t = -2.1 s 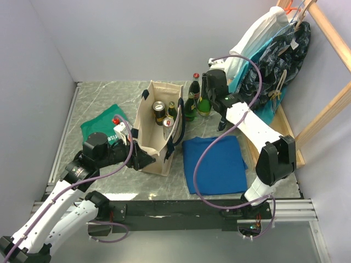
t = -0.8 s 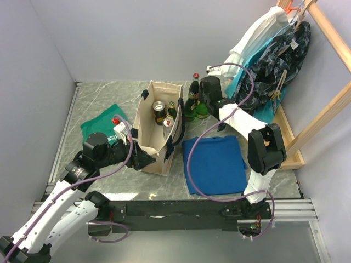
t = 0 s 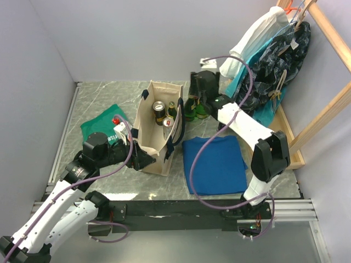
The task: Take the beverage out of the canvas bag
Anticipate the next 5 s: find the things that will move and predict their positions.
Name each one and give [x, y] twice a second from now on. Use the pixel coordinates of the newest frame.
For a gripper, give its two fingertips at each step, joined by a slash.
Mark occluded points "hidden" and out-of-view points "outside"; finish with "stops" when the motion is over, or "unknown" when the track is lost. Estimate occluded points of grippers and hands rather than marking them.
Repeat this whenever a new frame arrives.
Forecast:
robot's left gripper: [146, 153]/[156, 159] [149, 155]/[157, 161] [150, 156]/[158, 162] [150, 156]/[158, 163] [150, 155]/[158, 163] [152, 157]/[160, 163] [155, 159]/[161, 165] stops
robot's right gripper: [195, 85]/[210, 85] [167, 82]/[183, 77] [148, 112]/[160, 105] [149, 116]/[161, 111] [158, 123]/[171, 119] [166, 127]/[180, 124] [166, 126]/[180, 123] [161, 126]/[175, 123] stops

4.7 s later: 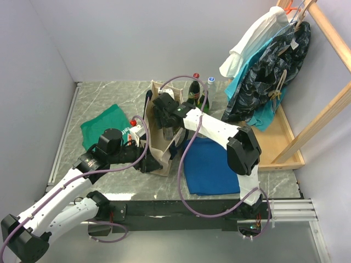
silver can: [168, 128] [168, 128] [168, 128] [168, 128] [168, 128] [166, 126] [165, 122] [165, 117] [167, 113] [173, 105] [188, 105]
robot's right gripper: [161, 125]/[174, 122] [162, 124]/[173, 122] [160, 126]/[174, 123] [163, 127]/[173, 125] [163, 128]/[173, 125] [160, 123]/[171, 120] [161, 118]/[172, 115] [162, 113]/[173, 110] [163, 111]/[175, 107] [168, 105]/[180, 101] [188, 97]/[202, 94]

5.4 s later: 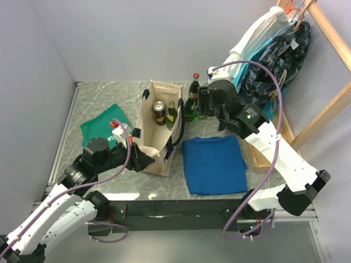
silver can: [203, 107] [203, 108] [203, 110] [201, 112] [201, 116] [200, 117] [195, 117] [189, 120] stops
robot's left gripper: [145, 154]/[154, 159] [138, 149]/[149, 154] [134, 148]/[147, 153] [123, 145]/[138, 149] [116, 145]/[133, 146] [110, 145]/[126, 144] stops
robot's right gripper: [200, 104]/[213, 102] [203, 103]/[215, 102] [200, 108]/[212, 107] [198, 111]/[209, 110] [197, 113]/[208, 112] [197, 114]/[207, 112] [191, 115]/[202, 114] [186, 117]/[196, 116] stops

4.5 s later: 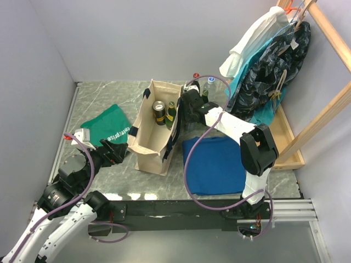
robot's right gripper: [185, 119]/[195, 118] [185, 118]/[197, 116] [185, 118]/[198, 115] [187, 113]/[201, 111] [183, 99]/[198, 96] [157, 103]/[171, 97] [156, 112]/[170, 106] [165, 106]/[179, 102] [164, 106]/[177, 102] stops

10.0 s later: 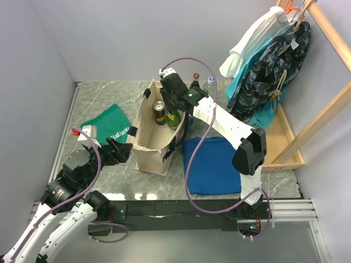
green bottle with yellow label: [172, 115] [172, 113] [172, 112] [172, 111] [171, 112] [172, 108] [173, 104] [176, 101] [186, 99] [199, 100] [213, 105]
robot's right gripper: [169, 106]/[174, 104] [169, 103]/[174, 100] [167, 101]/[173, 99] [168, 100]/[174, 97] [166, 101]/[172, 98] [166, 96]/[172, 92] [168, 87]/[175, 84] [170, 87]/[177, 84] [179, 79]/[186, 76] [197, 76]/[204, 75] [214, 85]/[221, 85]

